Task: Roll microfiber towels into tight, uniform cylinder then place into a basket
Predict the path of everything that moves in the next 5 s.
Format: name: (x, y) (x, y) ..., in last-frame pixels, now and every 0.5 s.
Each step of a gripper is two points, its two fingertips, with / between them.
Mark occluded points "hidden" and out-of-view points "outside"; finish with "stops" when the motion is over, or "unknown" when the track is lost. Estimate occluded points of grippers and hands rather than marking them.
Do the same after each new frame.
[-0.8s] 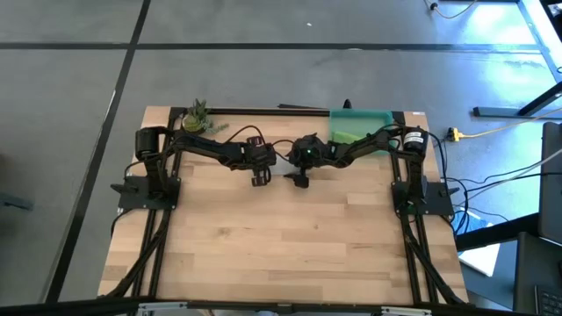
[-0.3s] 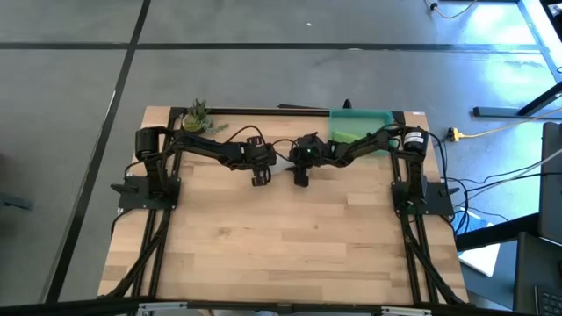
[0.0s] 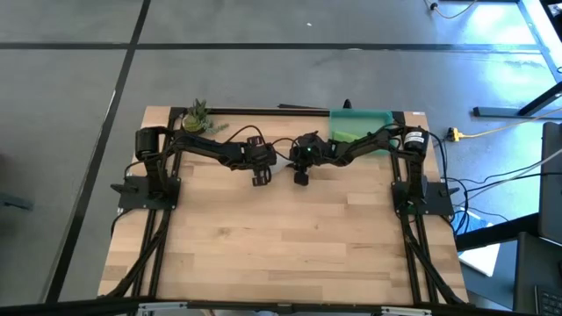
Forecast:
rolled grey towel: (284, 163) (284, 163) (284, 163) (286, 160) (296, 148) (326, 126) (347, 120) (355, 124) stops
robot's right gripper: (288, 167)/(288, 164) (288, 168)/(288, 165) (288, 168)/(288, 165) (289, 167)/(289, 165) (295, 149)/(295, 146) (327, 122)/(328, 119) (350, 120)/(351, 117) (361, 125)/(362, 122) (359, 126)/(360, 123) (357, 129)/(362, 117) (357, 129)/(363, 117)

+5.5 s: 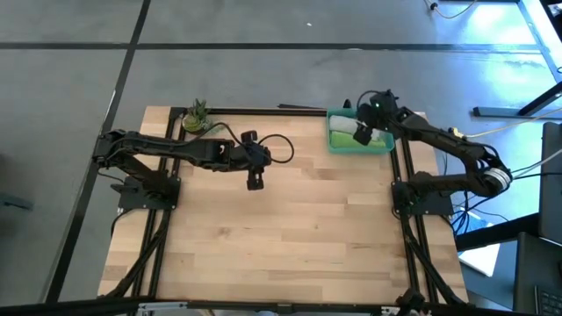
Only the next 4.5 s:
robot's left gripper: (269, 158)/(269, 162) (256, 151)/(256, 151) (239, 164)/(239, 164) (224, 169)/(224, 169) (221, 177)/(221, 177) (223, 172)/(223, 172) stops
robot's right gripper: (358, 123)/(365, 112) (346, 129)/(347, 128) (342, 167)/(342, 167) (346, 178)/(346, 178) (352, 184)/(352, 184) stops

